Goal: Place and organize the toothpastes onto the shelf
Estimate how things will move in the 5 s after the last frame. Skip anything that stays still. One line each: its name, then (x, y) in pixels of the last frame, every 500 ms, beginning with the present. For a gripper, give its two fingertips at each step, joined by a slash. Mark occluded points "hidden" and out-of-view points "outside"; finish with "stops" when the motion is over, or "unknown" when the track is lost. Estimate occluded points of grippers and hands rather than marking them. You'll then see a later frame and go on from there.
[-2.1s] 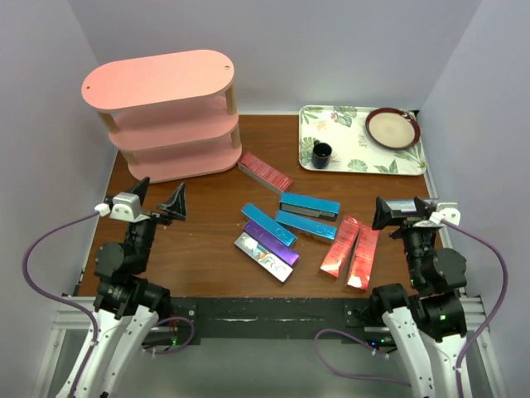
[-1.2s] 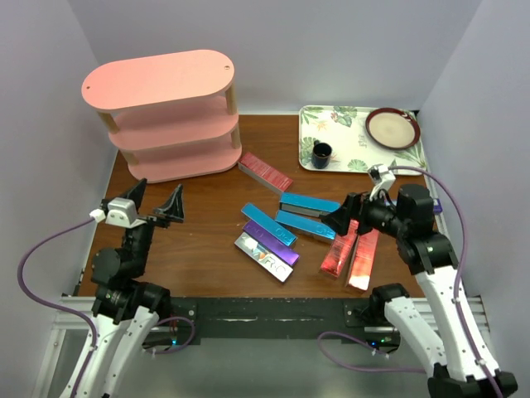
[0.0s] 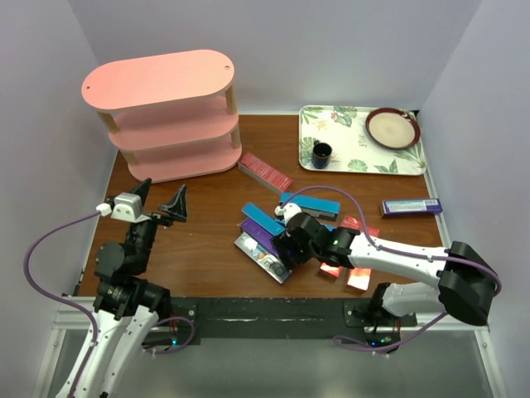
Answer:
purple toothpaste box: (268, 241) (268, 240) (269, 238) (266, 236) (264, 233) (258, 224) (252, 213) (249, 215) (249, 218) stops
robot's left gripper: (151, 178)/(184, 184) (153, 178)/(186, 184) (153, 178)/(186, 184) (154, 178)/(187, 185) (155, 178)/(188, 185) (157, 178)/(189, 185) (187, 182)/(212, 186) (210, 199)/(231, 202) (225, 216)/(241, 217) (220, 210)/(232, 206) (223, 209)/(232, 205)
robot's right gripper: (280, 260)/(300, 245) (279, 256)/(295, 244) (287, 254)/(300, 244) (282, 261)/(295, 250) (280, 260)/(288, 251) (272, 241)/(282, 233) (264, 233)/(274, 226) (265, 240)/(273, 229) (266, 243)/(273, 232) stops

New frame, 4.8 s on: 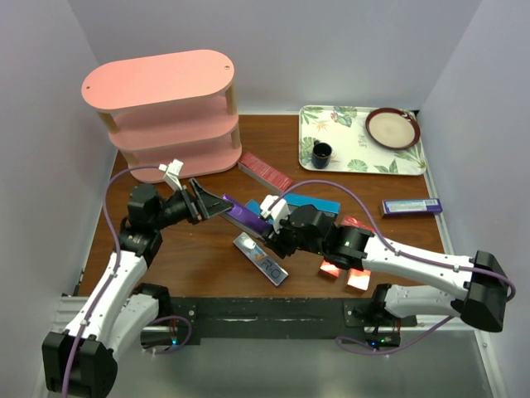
purple toothpaste box: (246, 218) (243, 221) (238, 219) (216, 196) (175, 182) (151, 178) (147, 172) (149, 171) (150, 172) (147, 172) (143, 169)
robot's left gripper: (223, 208)/(232, 204) (224, 211)/(231, 208) (221, 211)/(227, 208) (192, 199)/(196, 191) (160, 197)/(159, 187) (135, 197)/(133, 186) (137, 184)/(135, 174) (140, 185)/(139, 175) (142, 191)/(141, 181) (130, 196)/(127, 186) (130, 188)/(127, 178)
robot's right gripper: (265, 243)/(272, 231) (264, 245)/(270, 233) (261, 248)/(278, 222) (275, 237)/(298, 214) (281, 237)/(304, 215) (278, 244)/(299, 220) (278, 246)/(298, 222) (279, 247)/(298, 223) stops

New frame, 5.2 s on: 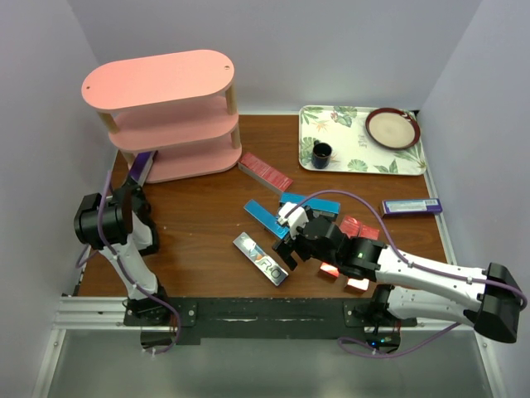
robot's left gripper: (132, 187)/(129, 177) (133, 184)/(130, 168) (141, 193)/(139, 173) (146, 187)/(146, 165) (146, 194)/(147, 171) (151, 208)/(153, 185) (168, 209)/(180, 190) (194, 194)/(214, 199) (197, 187)/(220, 201) (197, 190)/(220, 203) (211, 197)/(229, 214)
robot's right gripper: (278, 252)/(297, 227) (278, 251)/(297, 226) (278, 250)/(297, 225) (278, 250)/(297, 225) (278, 251)/(297, 226) (279, 257)/(298, 233) (279, 267)/(297, 244) (269, 290)/(286, 265) (266, 287)/(283, 265) (265, 280)/(275, 268) (268, 269)/(278, 258)

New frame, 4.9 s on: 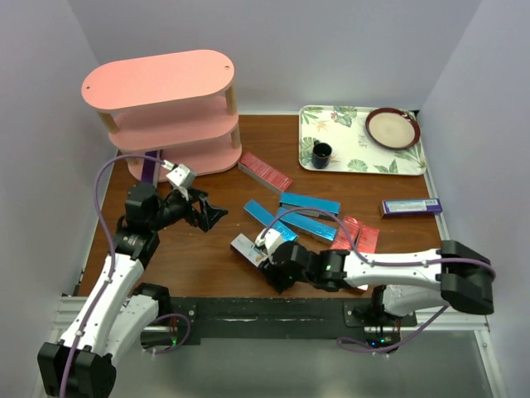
silver and purple toothpaste box: (259, 258) (263, 238) (259, 242) (261, 243) (259, 240) (258, 239) (254, 232) (245, 219) (227, 197) (199, 180) (183, 174)
robot's left gripper: (208, 195)/(227, 210) (224, 201)/(235, 223) (234, 209)/(237, 234) (239, 216)/(239, 235) (240, 218)/(239, 232) (241, 223)/(240, 230) (242, 222)/(242, 228) (231, 210)/(233, 211) (208, 201)/(211, 197) (184, 191)/(186, 184) (171, 190)/(171, 180)
robot's right gripper: (268, 279)/(277, 267) (271, 259)/(279, 249) (271, 262)/(274, 252) (274, 264)/(276, 254) (271, 260)/(272, 252) (270, 259)/(271, 250) (269, 257)/(271, 244) (275, 242)/(287, 224) (295, 226)/(316, 211) (307, 218)/(333, 206) (307, 219)/(332, 206)

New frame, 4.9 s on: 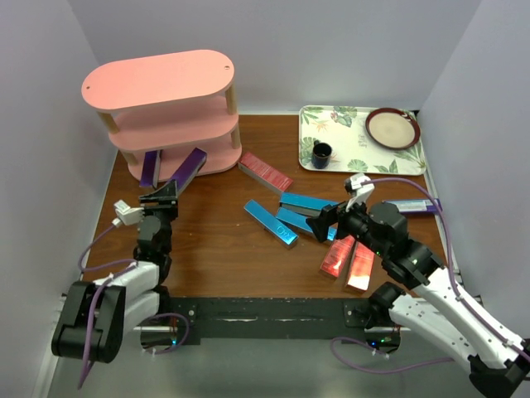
silver and purple toothpaste box: (185, 174) (181, 171) (180, 167) (179, 163) (179, 163) (184, 160) (188, 152) (187, 156) (187, 161) stops
robot's left gripper: (173, 189)/(173, 180) (165, 180)/(165, 170) (167, 172)/(167, 162) (173, 173)/(174, 162) (173, 182)/(174, 164) (180, 187)/(182, 166) (185, 176)/(188, 155) (192, 183)/(195, 162) (188, 190)/(195, 169) (178, 199)/(194, 181) (158, 180)/(187, 175)

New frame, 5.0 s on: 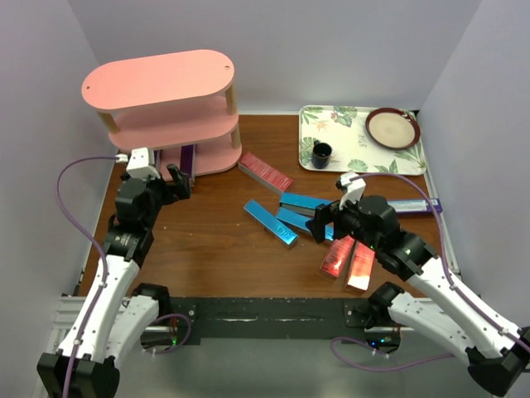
purple toothpaste box with white label: (411, 207) (411, 207) (411, 207) (411, 207) (411, 207) (403, 199) (363, 181) (336, 181) (309, 181) (306, 181) (305, 182)
robot's left gripper: (158, 180)/(187, 176) (176, 187)/(205, 196) (179, 190)/(209, 201) (180, 192)/(209, 204) (180, 192)/(210, 204) (188, 193)/(216, 207) (221, 199)/(242, 213) (268, 199)/(291, 215) (284, 198)/(310, 213) (285, 200)/(306, 210) (289, 203)/(304, 208)
robot's right gripper: (306, 222)/(332, 210) (332, 198)/(362, 200) (381, 191)/(405, 209) (391, 198)/(407, 219) (396, 203)/(405, 216) (388, 195)/(395, 207) (343, 176)/(350, 185) (307, 184)/(314, 191) (297, 189)/(304, 195) (294, 191)/(300, 197) (290, 190)/(296, 196)

